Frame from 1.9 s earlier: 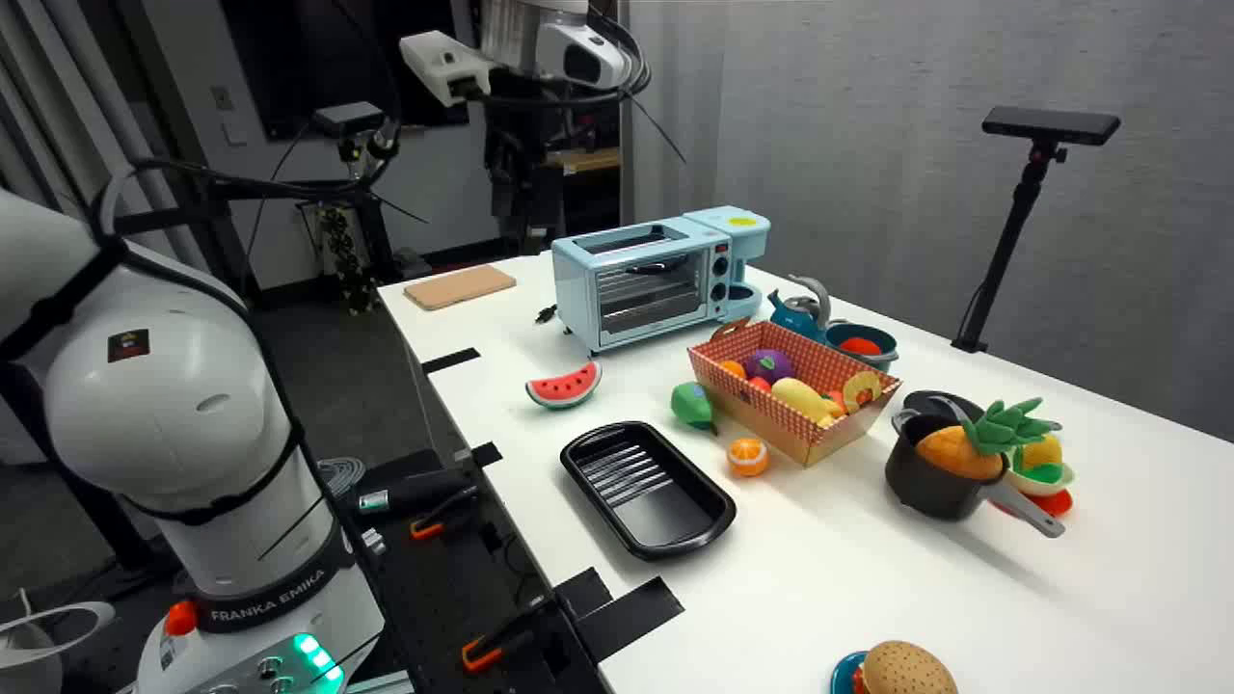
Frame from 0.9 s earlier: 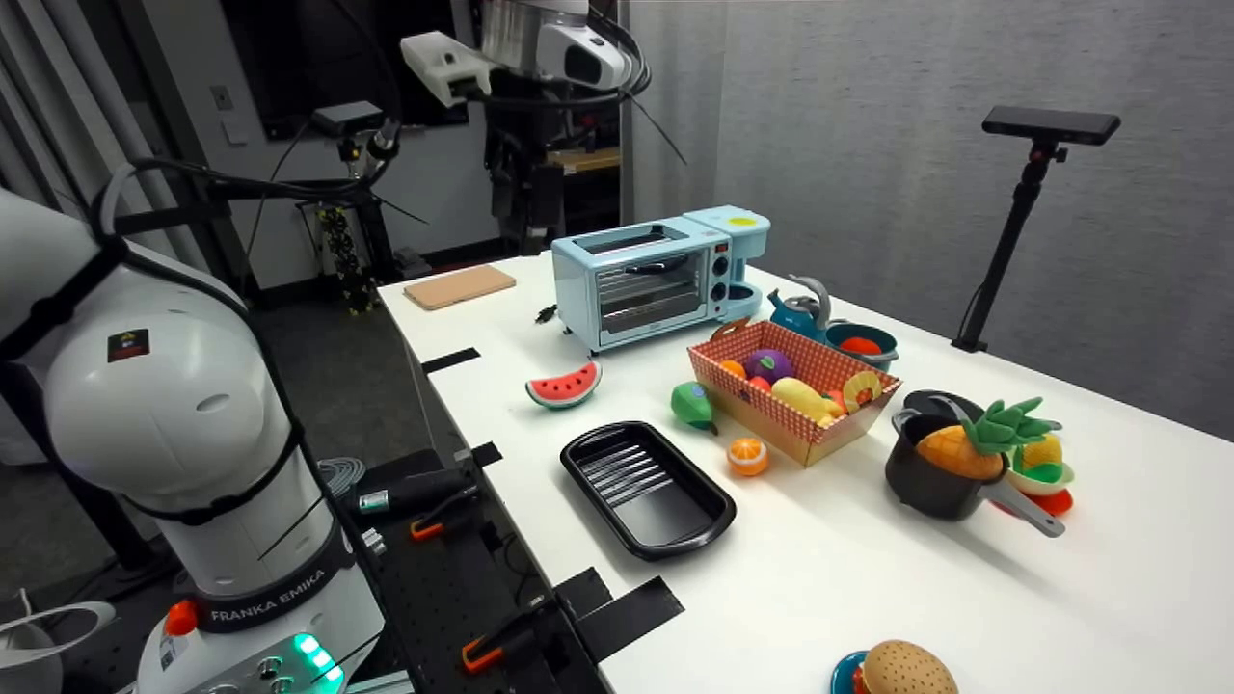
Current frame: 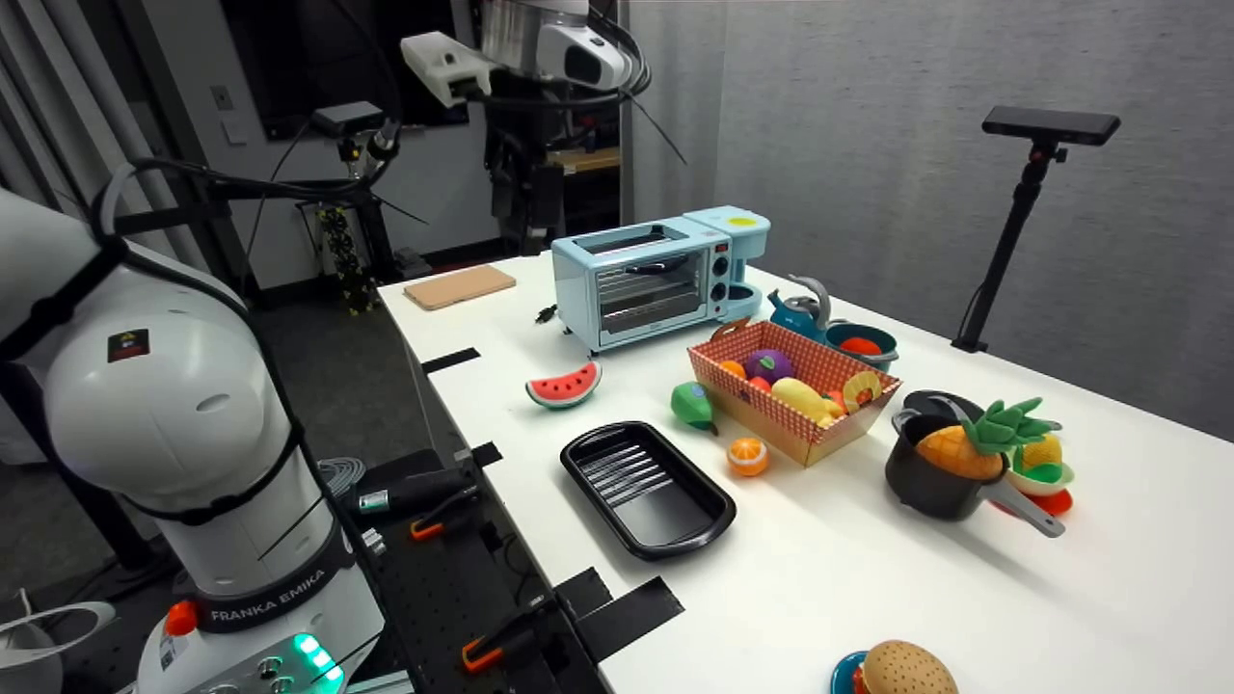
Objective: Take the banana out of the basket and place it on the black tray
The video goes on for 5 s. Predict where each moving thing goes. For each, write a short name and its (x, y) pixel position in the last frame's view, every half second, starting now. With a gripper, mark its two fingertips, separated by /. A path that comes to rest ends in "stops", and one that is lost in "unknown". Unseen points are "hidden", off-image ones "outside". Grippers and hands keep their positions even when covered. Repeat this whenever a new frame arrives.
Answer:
gripper: (532, 254)/(504, 218) (532, 254)/(504, 218) (551, 248)/(523, 214) (591, 229)/(561, 196) (617, 211)/(590, 178) (624, 189)/(599, 156) (627, 185)/(601, 152) (608, 174)/(585, 143) (653, 150)/(628, 123) (729, 168)/(701, 143) (773, 208)/(737, 191)

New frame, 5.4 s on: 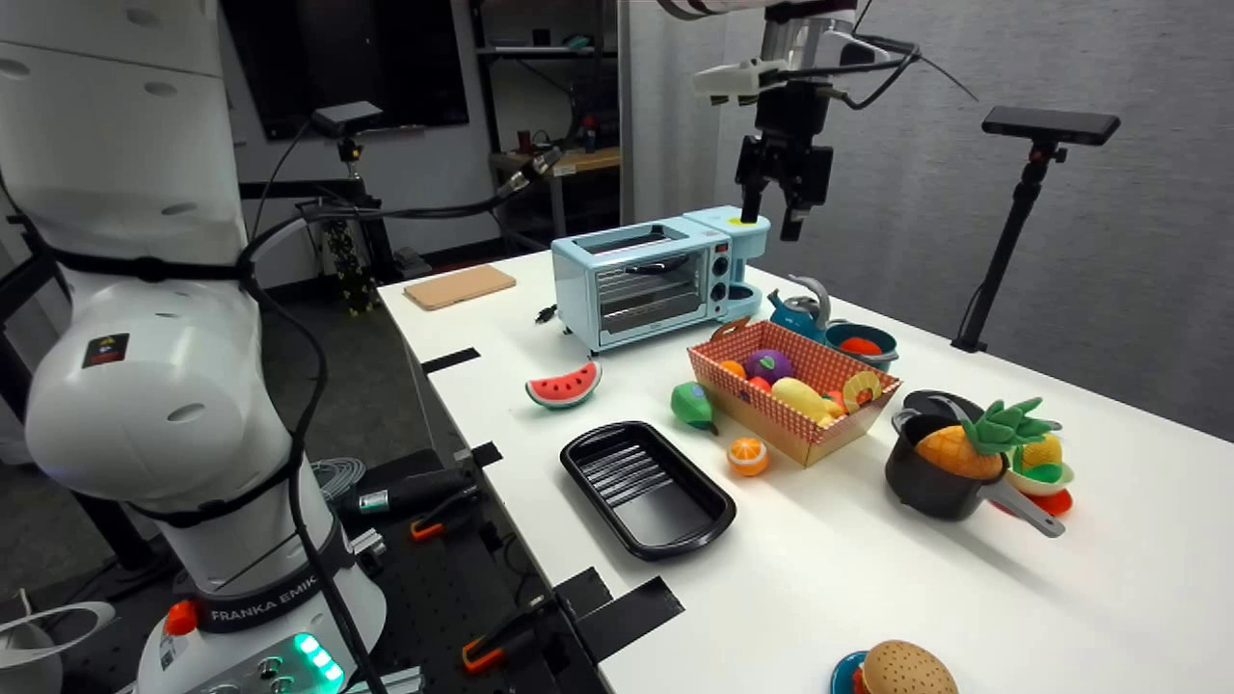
gripper: (791, 240)/(753, 224) (793, 250)/(755, 233) (798, 264)/(760, 247) (817, 313)/(780, 293) (812, 342)/(779, 324) (806, 361)/(775, 345) (807, 368)/(776, 351) (802, 383)/(771, 365) (800, 403)/(769, 384) (798, 413)/(768, 393) (790, 414)/(769, 400)

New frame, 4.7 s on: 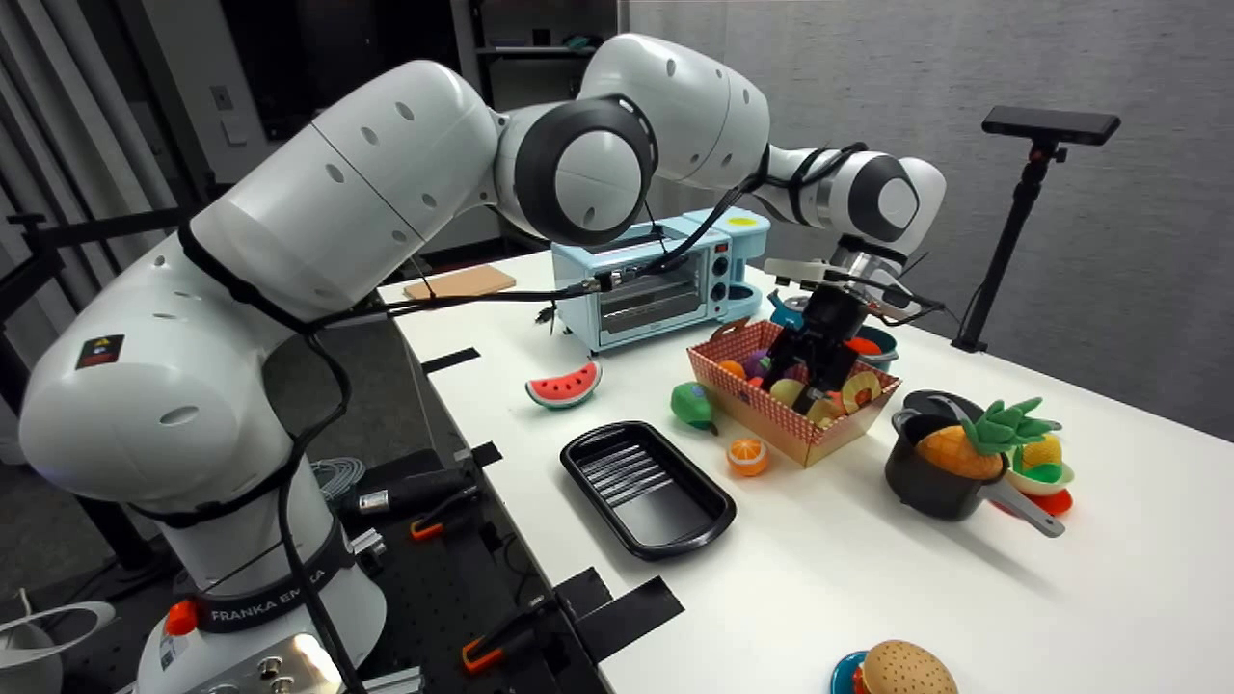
yellow plush banana: (806, 405) (799, 405) (796, 394) (793, 382) (795, 368) (778, 368) (749, 377) (722, 389) (699, 404) (673, 429) (653, 455)
gripper: (798, 413)/(768, 393) (784, 414)/(770, 405) (777, 409)/(773, 406) (772, 382)/(768, 380) (771, 366)/(767, 363) (771, 372)/(767, 368) (729, 383)/(725, 379) (692, 384)/(689, 380) (669, 399)/(666, 395) (649, 425)/(646, 420) (621, 456)/(617, 443)

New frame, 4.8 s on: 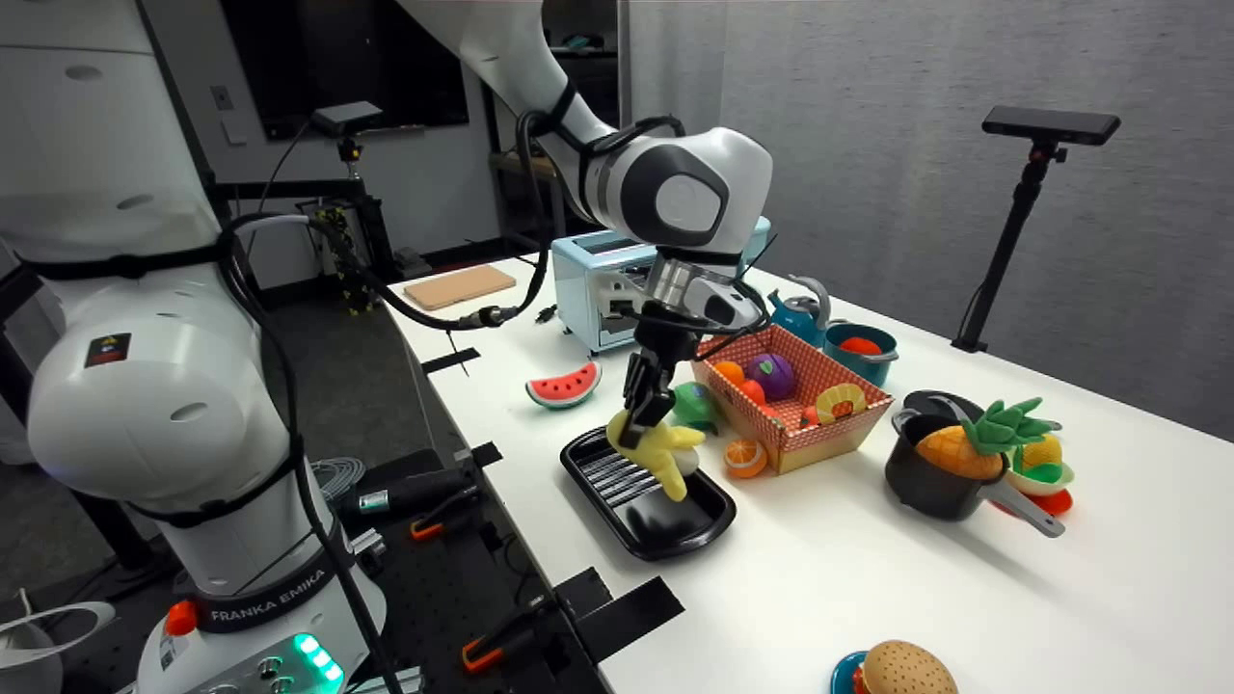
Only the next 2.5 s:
yellow plush banana: (656, 451) (648, 460) (636, 469) (623, 478) stops

